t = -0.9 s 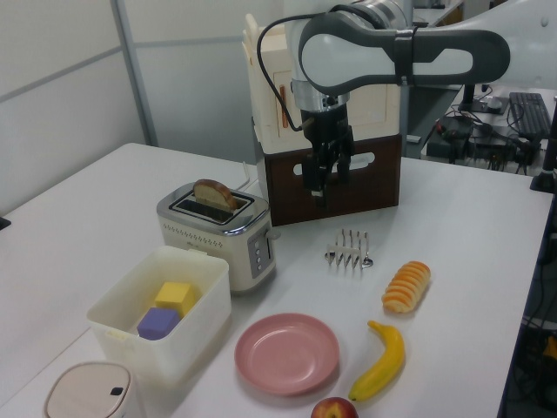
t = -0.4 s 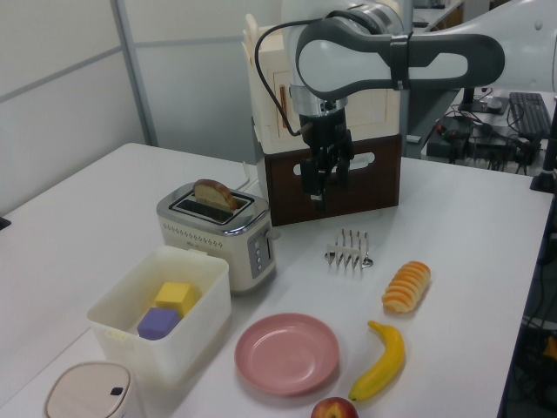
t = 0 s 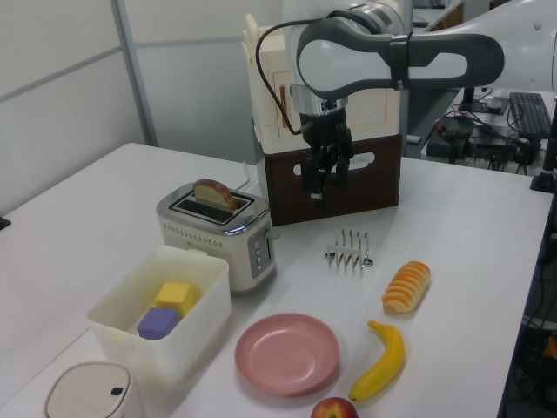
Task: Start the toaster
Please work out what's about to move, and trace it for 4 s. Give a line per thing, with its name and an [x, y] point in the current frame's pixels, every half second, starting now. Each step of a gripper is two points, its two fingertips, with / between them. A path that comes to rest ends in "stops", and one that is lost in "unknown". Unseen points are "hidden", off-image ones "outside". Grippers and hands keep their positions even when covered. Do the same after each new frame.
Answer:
slice of toast: [216, 202] [216, 202] [216, 202] [216, 202] [216, 202] [217, 206] [220, 216] [220, 217] [216, 203]
toaster lever: [273, 234] [273, 234] [273, 234] [273, 234] [273, 234] [274, 240] [275, 254] [275, 255] [273, 236]
gripper: [343, 186]/[321, 207] [337, 185]/[318, 206] [314, 187]/[296, 205] [286, 207]/[279, 214] [279, 224]/[278, 225] [274, 237]/[274, 237] [278, 250]/[277, 250] [278, 251]/[278, 251] [291, 228]/[291, 228]

